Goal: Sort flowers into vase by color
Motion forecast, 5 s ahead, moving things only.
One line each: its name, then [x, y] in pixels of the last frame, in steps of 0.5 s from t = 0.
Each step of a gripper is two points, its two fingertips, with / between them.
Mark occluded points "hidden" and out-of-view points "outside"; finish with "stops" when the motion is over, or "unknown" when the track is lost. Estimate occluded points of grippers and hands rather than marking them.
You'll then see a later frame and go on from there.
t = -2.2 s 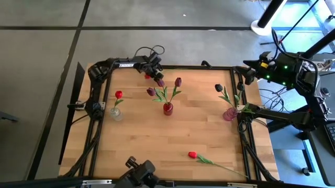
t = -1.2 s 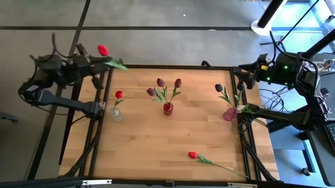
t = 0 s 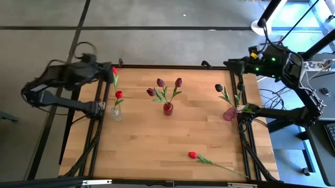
red tulip: [115, 81] [115, 81] [115, 82] [115, 82] [118, 84] [123, 78] [131, 64] [111, 68] [94, 74] [99, 84] [102, 87]
robot's left gripper: [111, 63]/[111, 63] [116, 62]/[116, 62] [118, 79]/[122, 79] [113, 81]/[118, 80] [116, 81]/[120, 80] [122, 81]/[122, 81] [132, 67]/[132, 67] [116, 65]/[116, 65] [99, 78]/[99, 78] [106, 89]/[106, 89] [109, 90]/[109, 90]
robot's right gripper: [224, 63]/[228, 61] [239, 69]/[243, 64] [239, 77]/[242, 71] [239, 75]/[242, 70] [238, 76]/[242, 71] [239, 77]/[242, 72] [239, 77]/[242, 71] [239, 74]/[242, 68] [238, 72]/[242, 66] [234, 66]/[237, 62] [233, 64]/[235, 61]

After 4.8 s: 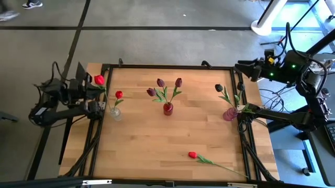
red tulip: [103, 88] [102, 85] [103, 88] [102, 89] [106, 107] [111, 98] [112, 98] stops
robot's left gripper: [105, 90]/[105, 90] [106, 87]/[106, 87] [107, 90]/[107, 90] [106, 91]/[106, 93] [102, 106]/[101, 109] [95, 106]/[96, 109] [95, 113]/[94, 115] [94, 102]/[90, 105] [97, 92]/[97, 93] [113, 71]/[113, 71] [106, 61]/[106, 61]
robot's right gripper: [233, 65]/[236, 62] [231, 63]/[233, 60] [230, 63]/[233, 61] [230, 63]/[233, 61] [230, 63]/[233, 60] [228, 67]/[232, 64] [228, 69]/[231, 66] [228, 69]/[231, 66] [227, 74]/[230, 71] [227, 74]/[229, 71] [226, 71]/[226, 70]

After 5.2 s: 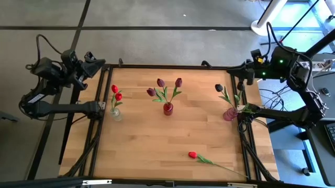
red tulip: [206, 161] [206, 161] [206, 161] [206, 161] [206, 161] [206, 161] hidden [153, 116] [149, 95] [150, 90] [151, 90]
robot's left gripper: [106, 61]/[106, 61] [105, 59]/[105, 59] [105, 56]/[105, 56] [105, 57]/[105, 58] [107, 61]/[106, 61] [104, 62]/[104, 62] [101, 68]/[101, 68] [121, 74]/[119, 78] [140, 90]/[137, 97] [152, 87]/[150, 96] [155, 88]/[153, 95]
robot's right gripper: [226, 71]/[226, 70] [216, 62]/[217, 61] [181, 103]/[181, 102] [197, 149]/[197, 146] [200, 168]/[203, 159] [197, 162]/[199, 157] [180, 146]/[180, 146] [146, 109]/[146, 108] [146, 89]/[146, 89] [146, 86]/[146, 85] [146, 86]/[147, 85]

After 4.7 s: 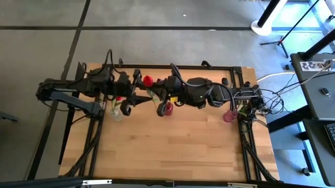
red tulip: [114, 97] [114, 97] [114, 97] [114, 97] [114, 97] [114, 97] [114, 98] [115, 101] [115, 104] stops
red tulip: [151, 90] [151, 90] [124, 79] [92, 80] [84, 80] [96, 83] [103, 88] [102, 93] [102, 97] [99, 101] [95, 103]
short red tulip: [118, 101] [118, 101] [118, 101] [118, 101] [118, 101] [118, 101] [117, 103] [116, 108] [114, 113] stops
clear glass vase: [116, 114] [116, 114] [116, 114] [116, 114] [116, 114] [116, 114] [116, 115] [115, 118] [115, 120] stops
robot's left gripper: [154, 90]/[152, 99] [154, 90]/[154, 92] [132, 84]/[132, 84] [89, 77]/[88, 78] [91, 87]/[90, 88] [100, 86]/[100, 86] [106, 89]/[106, 89] [105, 92]/[105, 92] [107, 98]/[107, 100] [105, 107]/[103, 111] [92, 100]/[89, 105]
robot's right gripper: [146, 85]/[147, 85] [146, 86]/[147, 85] [148, 98]/[152, 82] [151, 99]/[157, 84] [152, 96]/[159, 83] [153, 95]/[160, 83] [155, 92]/[162, 80] [155, 92]/[162, 81] [154, 95]/[161, 84] stops

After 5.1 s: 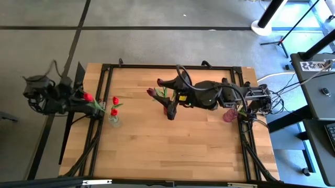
red tulip: [95, 103] [101, 108] [101, 108] [99, 108] [99, 108] [99, 108] [101, 108] [101, 108] [100, 108] [95, 107] [96, 107]
robot's left gripper: [92, 98]/[89, 103] [103, 112]/[101, 115] [102, 108]/[101, 112] [95, 104]/[94, 109] [86, 87]/[85, 90] [106, 82]/[106, 82] [109, 88]/[109, 88] [116, 85]/[116, 85] [109, 76]/[109, 76] [99, 63]/[99, 63] [98, 68]/[98, 68]
robot's right gripper: [153, 95]/[159, 83] [154, 94]/[160, 82] [156, 95]/[161, 83] [156, 95]/[161, 83] [155, 99]/[159, 86] [159, 94]/[161, 85] [171, 92]/[171, 91] [187, 85]/[187, 84] [185, 89]/[185, 88] [186, 86]/[186, 85] [186, 86]/[186, 85]

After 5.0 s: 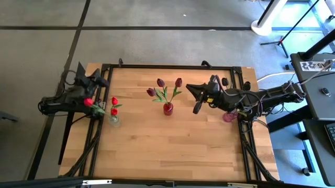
red tulip: [115, 106] [116, 106] [118, 108] [126, 116] [138, 128] stops
red tulip: [96, 107] [97, 109] [100, 112] [110, 120] [129, 138] stops
short red tulip: [114, 115] [113, 115] [118, 116] [128, 123] [138, 136] stops
clear glass vase: [115, 121] [115, 121] [118, 124] [127, 128] [137, 133] stops
black tulip: [228, 91] [228, 91] [228, 91] [228, 91] [228, 91] [228, 91] [228, 92] [228, 93] [228, 96] [227, 103] [226, 109]
black tulip: [243, 94] [243, 94] [243, 94] [243, 94] [243, 94] [243, 94] [243, 94] [242, 95] [241, 97] [240, 99] [240, 101]
robot's left gripper: [98, 68]/[98, 68] [98, 71]/[98, 71] [99, 72]/[99, 72] [102, 75]/[102, 75] [104, 74]/[104, 74] [121, 85]/[121, 85] [126, 91]/[126, 91] [126, 91]/[126, 91] [127, 95]/[127, 95] stops
robot's right gripper: [186, 86]/[186, 85] [184, 89]/[185, 88] [184, 89]/[184, 88] [185, 88]/[185, 87] [185, 87]/[185, 86] [191, 88]/[191, 87] [196, 92]/[196, 91] [202, 97]/[202, 96] [209, 97]/[209, 96] [216, 89]/[215, 88] [243, 55]/[243, 54]

